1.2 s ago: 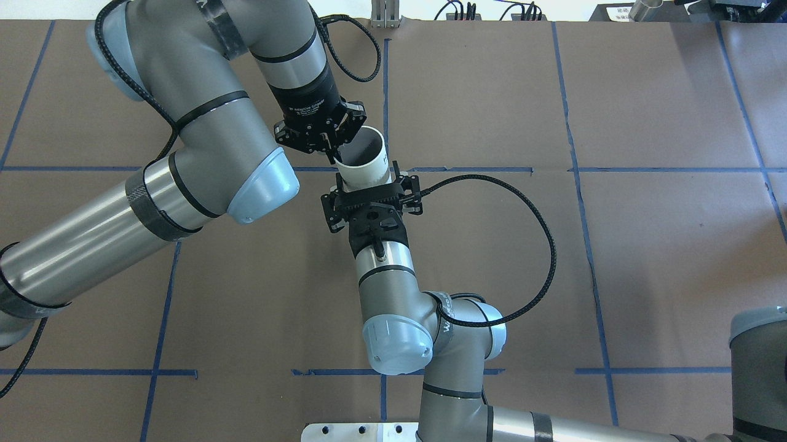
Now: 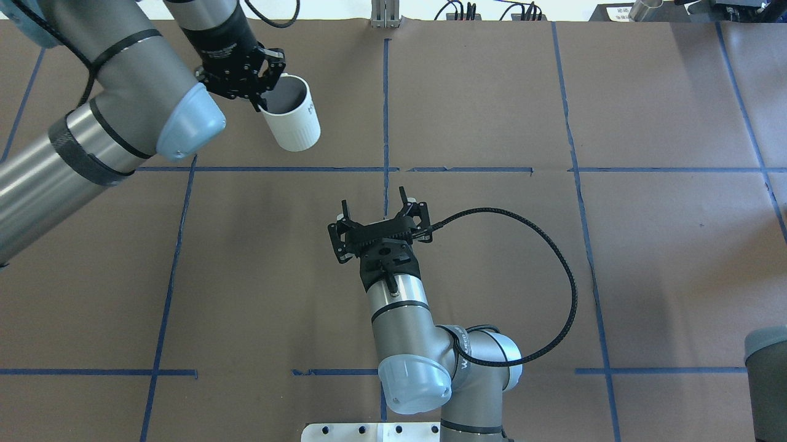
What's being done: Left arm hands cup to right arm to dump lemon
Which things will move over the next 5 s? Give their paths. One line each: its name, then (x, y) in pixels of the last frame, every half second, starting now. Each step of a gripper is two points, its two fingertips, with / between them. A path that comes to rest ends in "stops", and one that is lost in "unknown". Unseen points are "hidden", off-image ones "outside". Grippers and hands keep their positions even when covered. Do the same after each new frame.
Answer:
white mug with handle: (290, 113) (207, 141) (123, 169) (73, 201) (68, 208) stops
robot's left gripper: (263, 109)/(264, 108) (159, 109)/(161, 109) (72, 162)/(74, 163) (36, 199)/(38, 199) (35, 204)/(37, 204) (36, 200)/(51, 200) outside/(47, 187) outside outside outside outside
robot's right gripper: (346, 203)/(398, 192) (370, 156)/(422, 144) (420, 116)/(471, 102) (438, 105)/(488, 92) (438, 103)/(488, 90) (439, 104)/(489, 90) (439, 106)/(489, 93) (461, 118)/(507, 102) (544, 114)/(585, 97) (693, 120)/(733, 108) outside

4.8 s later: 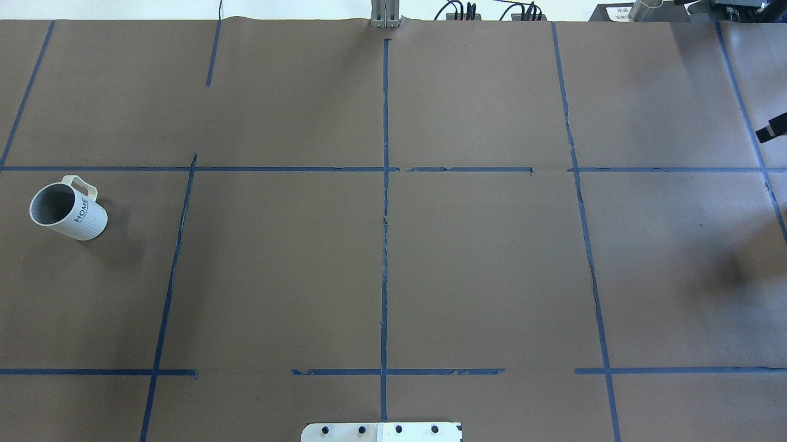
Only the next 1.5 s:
robot's right gripper: (756, 149)/outside outside outside outside

